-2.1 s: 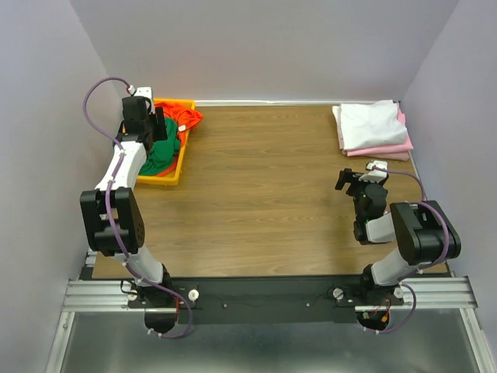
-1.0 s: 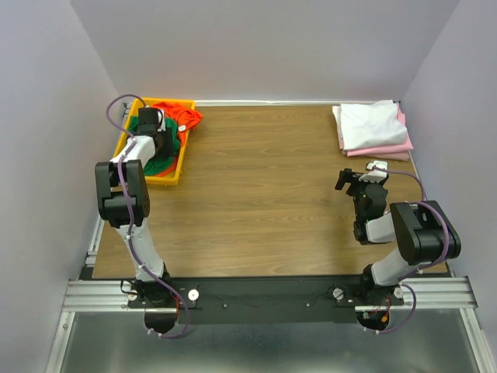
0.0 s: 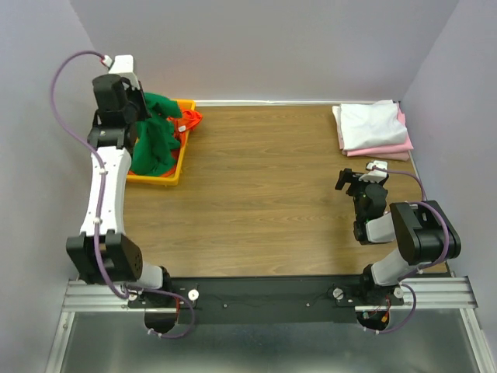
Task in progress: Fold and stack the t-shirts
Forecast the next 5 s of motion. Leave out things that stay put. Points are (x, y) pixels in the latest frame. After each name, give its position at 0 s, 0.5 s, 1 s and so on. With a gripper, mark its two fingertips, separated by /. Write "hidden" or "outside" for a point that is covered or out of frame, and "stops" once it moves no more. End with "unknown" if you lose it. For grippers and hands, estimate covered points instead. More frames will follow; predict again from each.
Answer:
green t-shirt: (154, 134) (185, 119) (262, 187) (262, 189) (262, 189) (262, 189) (262, 191) (259, 193) (262, 185) (266, 173) (269, 168)
robot's left gripper: (143, 101)/(143, 101) (170, 36)/(170, 36) (233, 117)/(245, 121) (246, 194)/(259, 199) (255, 227)/(266, 230) (254, 217)/(254, 217) (235, 216)/(235, 216) (231, 217)/(231, 217) (214, 163)/(214, 163) (189, 149)/(189, 149) (162, 128)/(162, 128)
robot's right gripper: (342, 170)/(366, 173) (342, 170)/(366, 173) (342, 170)/(366, 173) (345, 155)/(368, 159) (338, 167)/(360, 172) (301, 161)/(322, 162) (272, 161)/(291, 160) (275, 165)/(275, 165) (311, 132)/(311, 132) (355, 131)/(355, 131) (387, 127)/(387, 127)

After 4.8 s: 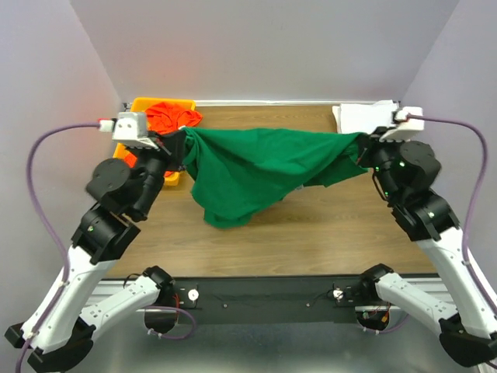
green t-shirt: (262, 168) (278, 169) (281, 187) (283, 200) stops
robot's left gripper: (182, 130)/(182, 130) (162, 140)/(162, 140) (206, 165)/(218, 164) (272, 194)/(286, 200) (313, 228)/(325, 237) (306, 237)/(315, 243) (306, 237)/(311, 241) (304, 233)/(306, 234) (300, 229)/(303, 231) (307, 235)/(313, 239) (306, 237)/(311, 240)
robot's right gripper: (360, 133)/(360, 133) (411, 122)/(411, 122) (338, 124)/(345, 124) (322, 156)/(347, 159) (343, 165)/(367, 173) (346, 166)/(370, 175) (346, 167)/(370, 177) (344, 168)/(368, 177) (342, 169)/(366, 178) stops

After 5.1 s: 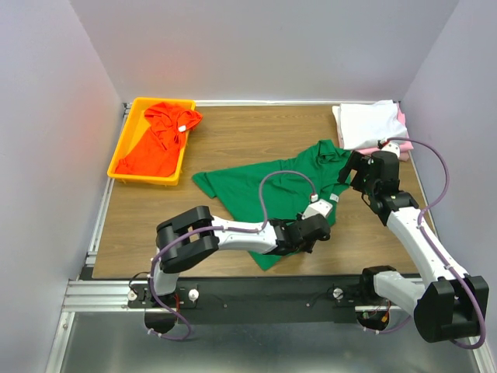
green t-shirt: (283, 200) (283, 200) (283, 201) (283, 203) (280, 204) (277, 203) (276, 204) (274, 209) (270, 211) stops
robot's left gripper: (306, 237)/(311, 240) (306, 240)/(306, 240) (288, 207)/(288, 207) (228, 188)/(228, 188) (216, 184)/(216, 184) (210, 183)/(210, 183) (208, 183)/(208, 183) (202, 183)/(202, 183) (194, 177)/(194, 177) stops
robot's right gripper: (342, 171)/(365, 180) (342, 172)/(365, 181) (332, 170)/(355, 177) (315, 156)/(333, 161) (318, 156)/(326, 158) (321, 149)/(321, 149) (321, 153)/(321, 153) (320, 158)/(320, 158) (311, 196)/(333, 199) (320, 206)/(338, 209) (322, 207)/(331, 208)

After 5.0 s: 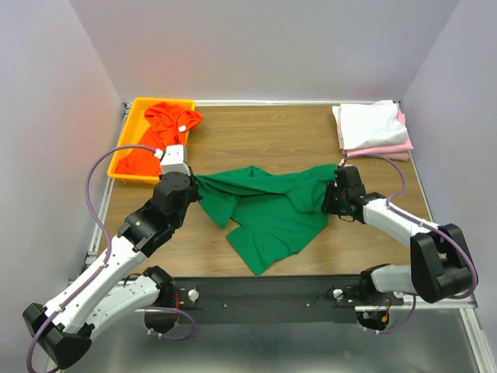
green t-shirt: (270, 211) (270, 211) (270, 211) (275, 164) (264, 149) (278, 191) (278, 121) (278, 128) (299, 198) (285, 200) (282, 193)
robot's left gripper: (193, 177)/(193, 177) (193, 177)/(193, 177) (197, 174)/(197, 174) (171, 101)/(171, 101) (99, 93)/(99, 93) (192, 90)/(192, 90) (160, 86)/(160, 86) (99, 109)/(99, 109) (191, 105)/(191, 105) (202, 119)/(222, 120) (223, 168)/(241, 170)
robot's right gripper: (322, 207)/(331, 208) (324, 205)/(324, 205) (329, 177)/(329, 177) (364, 91)/(364, 91) (465, 50)/(465, 50) (363, 64)/(363, 64) (381, 45)/(381, 45) (466, 39)/(466, 39) (370, 49)/(370, 49) (309, 112)/(332, 112) (306, 158)/(328, 160)

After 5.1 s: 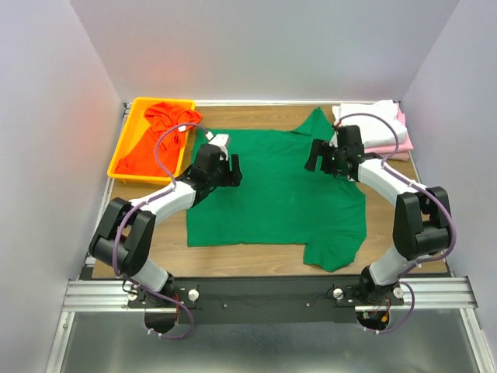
green t-shirt: (281, 191) (281, 191) (281, 182) (282, 173) (282, 173) (281, 170) (279, 167) stops
robot's left gripper: (224, 174)/(241, 175) (226, 186)/(242, 187) (228, 176)/(243, 177) (228, 159)/(243, 161) (226, 152)/(243, 154) (220, 189)/(236, 189) (220, 179)/(236, 179) (205, 176)/(222, 175) (186, 203)/(199, 197) (189, 208)/(196, 205) (193, 206)/(193, 206)
robot's right gripper: (306, 167)/(327, 170) (304, 178)/(325, 183) (304, 170)/(324, 177) (304, 158)/(324, 164) (303, 153)/(322, 158) (291, 186)/(311, 190) (288, 181)/(307, 185) (288, 178)/(307, 182) (299, 167)/(320, 171) (301, 171)/(322, 175) (299, 178)/(319, 182)

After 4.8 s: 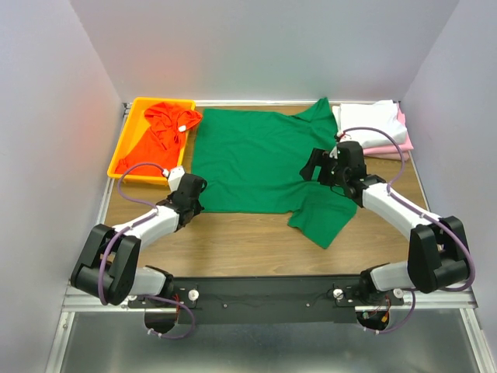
green t-shirt: (278, 165) (278, 165) (278, 165) (278, 165) (278, 165) (278, 165) (275, 166) (273, 167) (272, 166) (274, 158) (274, 154)
robot's left gripper: (192, 207)/(192, 207) (194, 202)/(194, 202) (196, 200)/(196, 200) (197, 198)/(197, 198) (196, 197)/(196, 197) (196, 195)/(196, 195) (193, 192)/(193, 192) (195, 197)/(195, 197) (195, 191)/(195, 191) (192, 177)/(192, 177) (189, 168)/(189, 168)
robot's right gripper: (301, 172)/(322, 176) (304, 205)/(325, 209) (312, 228)/(332, 235) (318, 243)/(336, 250) (322, 243)/(333, 248) (326, 245)/(326, 245) (329, 249)/(329, 249) (329, 231)/(329, 231) (324, 191)/(324, 191) (328, 156)/(328, 156) (329, 141)/(329, 141)

